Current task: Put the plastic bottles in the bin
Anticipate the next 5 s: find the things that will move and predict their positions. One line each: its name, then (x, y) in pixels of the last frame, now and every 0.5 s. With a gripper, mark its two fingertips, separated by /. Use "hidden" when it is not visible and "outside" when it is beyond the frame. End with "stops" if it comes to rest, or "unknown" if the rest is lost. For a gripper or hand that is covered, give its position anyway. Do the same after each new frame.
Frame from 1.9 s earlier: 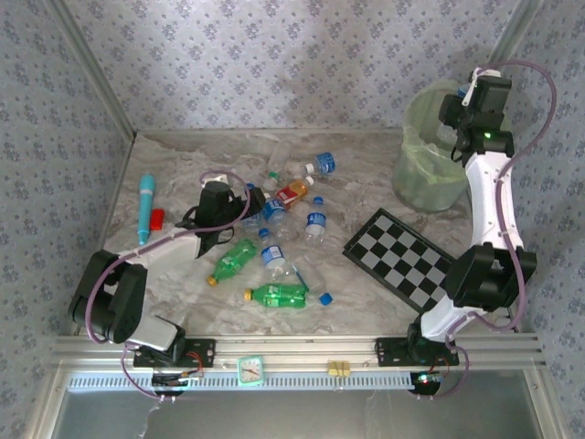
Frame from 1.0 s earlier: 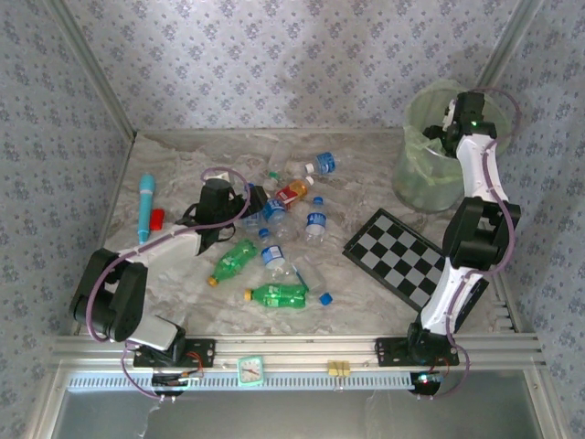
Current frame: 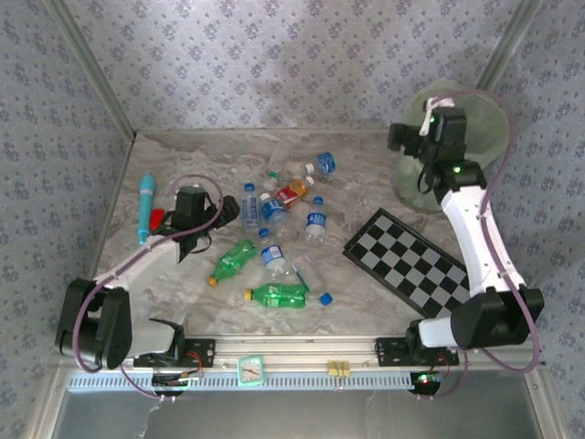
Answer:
green bottle with yellow cap: (233, 261) (233, 261) (237, 262) (238, 262) (236, 260) (239, 239) (264, 195) (288, 184) (300, 180) (310, 175) (351, 149)
robot's left gripper: (207, 220)/(232, 205) (204, 252)/(231, 240) (219, 269)/(248, 265) (222, 277)/(247, 275) (225, 275)/(243, 275) (230, 255)/(247, 253) (262, 204)/(277, 202) (291, 189)/(303, 189) (300, 194)/(311, 195) (296, 194)/(311, 195) (249, 194)/(273, 186)
robot's right gripper: (399, 129)/(437, 133) (341, 175)/(374, 177) (329, 169)/(360, 171) (328, 170)/(360, 171) (328, 170)/(359, 171) (325, 169)/(356, 170) (293, 168)/(319, 167) (285, 170)/(305, 167) (290, 168)/(301, 167) (298, 170)/(310, 169) (345, 125)/(363, 122)

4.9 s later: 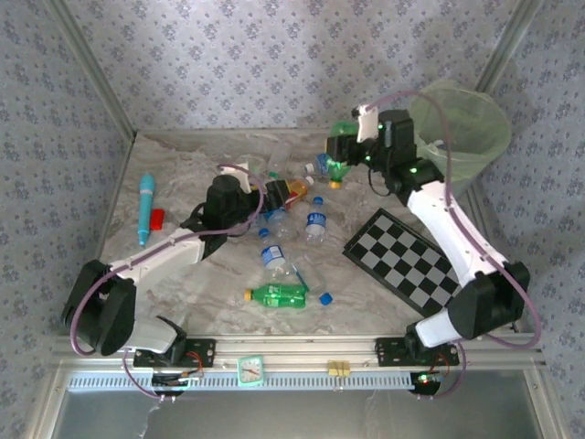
green bottle with yellow cap: (341, 152) (390, 139) (438, 127) (445, 138) (423, 165) (416, 174) stops
water bottle with blue label: (316, 221) (316, 221) (316, 221) (316, 221) (316, 221) (316, 221) (316, 221) (316, 221) (316, 221) (316, 221) (318, 209)
robot's left gripper: (261, 189)/(285, 184) (244, 201)/(269, 192) (245, 204)/(270, 195) (244, 209)/(269, 199) (243, 211)/(268, 200) (240, 211)/(265, 200) (224, 212)/(249, 198) stops
robot's right gripper: (329, 141)/(345, 137) (413, 87)/(436, 86) (466, 94)/(489, 97) (433, 133)/(451, 136) (425, 134)/(449, 138) (420, 105)/(455, 107) (339, 159)/(366, 157) (311, 202)/(336, 203) (308, 215)/(330, 216) (309, 217)/(326, 218) (309, 211)/(323, 212)

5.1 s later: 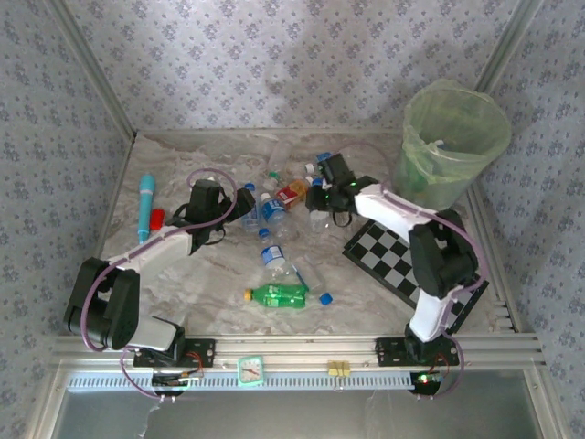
water bottle with blue label: (319, 206) (388, 136) (448, 113) (460, 114) (448, 129) (446, 145) hidden (445, 145) stops
clear bottle with blue cap: (311, 279) (311, 279) (311, 279) (311, 279) (311, 279) (311, 279) (311, 279) (311, 279) (311, 276) (312, 261) (313, 245)
robot's left gripper: (223, 212)/(248, 198) (229, 213)/(253, 199) (240, 206)/(264, 194) (244, 206)/(269, 195) (244, 206)/(269, 195) (241, 205)/(266, 195) (229, 211)/(255, 198) (224, 211)/(249, 197) stops
robot's right gripper: (311, 201)/(325, 202) (382, 130)/(394, 135) (462, 96)/(475, 102) (459, 106)/(470, 112) (442, 118)/(462, 129) (447, 102)/(473, 113) (380, 138)/(407, 141) (305, 222)/(328, 215) (297, 268)/(318, 252) (299, 274)/(316, 259) (303, 271)/(314, 262)

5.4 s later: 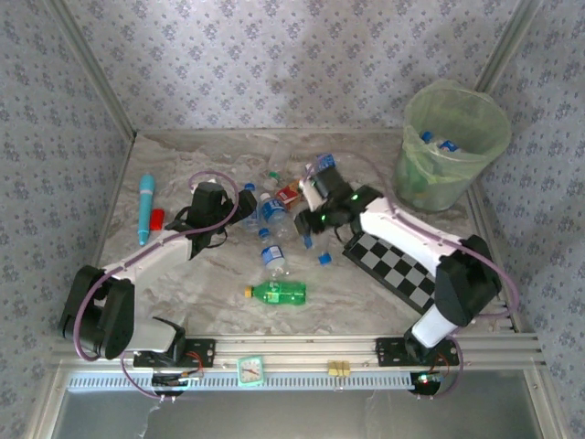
clear bottle with blue cap: (314, 233) (342, 135) hidden (445, 142) (438, 158) (434, 166) stops
robot's left gripper: (224, 213)/(249, 199) (229, 213)/(254, 200) (231, 214)/(257, 202) (233, 208)/(259, 197) (236, 207)/(262, 197) (238, 210)/(264, 200) (238, 216)/(267, 213) (252, 265)/(280, 277) (256, 283)/(282, 302) (258, 289)/(282, 308) (266, 295)/(281, 307)
robot's right gripper: (300, 227)/(311, 222) (334, 123)/(347, 119) (422, 78)/(440, 77) (460, 108)/(476, 110) (440, 132)/(461, 137) (436, 113)/(474, 121) (368, 140)/(405, 140) (332, 165)/(365, 166) (324, 185)/(355, 186) stops

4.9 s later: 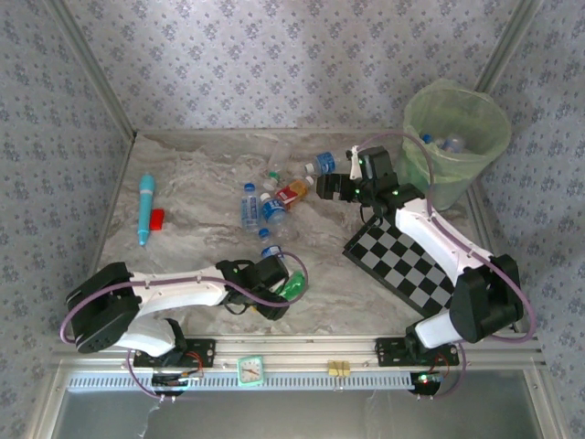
green bottle with yellow cap: (282, 292) (289, 291) (295, 290) (297, 245) (299, 206) (307, 192) (317, 184) (344, 166) (429, 115) (461, 104) (443, 115)
robot's left gripper: (265, 294)/(281, 307) (273, 295)/(288, 307) (279, 294)/(290, 304) (285, 254)/(298, 262) (294, 214)/(306, 216) (300, 211)/(312, 212) (300, 211)/(315, 212) (276, 192)/(299, 190) (246, 201)/(270, 190) (245, 205)/(269, 193) (244, 208)/(269, 197)
robot's right gripper: (321, 184)/(351, 185) (326, 181)/(355, 184) (332, 178)/(360, 182) (334, 178)/(359, 183) (313, 179)/(331, 183) (302, 180)/(314, 184) (298, 184)/(306, 186) (331, 151)/(344, 152) (433, 98)/(452, 105) (466, 86)/(480, 99) (444, 99)/(456, 113)

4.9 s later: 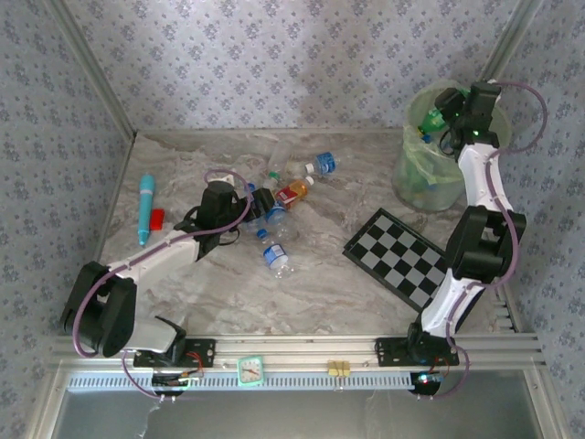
green bottle with yellow cap: (444, 112) (437, 126) stops
water bottle with blue-white label: (275, 255) (275, 255) (275, 255) (275, 255) (273, 255) (271, 253) (267, 249) (261, 240) (273, 212) (284, 190) (289, 193)
robot's left gripper: (245, 207)/(269, 196) (244, 209)/(269, 198) (252, 221)/(279, 214) (257, 250)/(287, 250) (259, 260)/(289, 260) (258, 261)/(288, 261) (256, 267)/(276, 268) (254, 255)/(272, 257) (263, 207)/(278, 208) (284, 201)/(296, 205) (290, 203)/(302, 207)
robot's right gripper: (447, 97)/(458, 110) (455, 93)/(476, 118) (446, 97)/(476, 118) (365, 143)/(398, 151) (324, 186)/(356, 188) (320, 188)/(351, 190) (318, 189)/(349, 190) (310, 188)/(340, 188) (290, 186)/(312, 182) (288, 177)/(304, 174) (281, 182)/(294, 180)

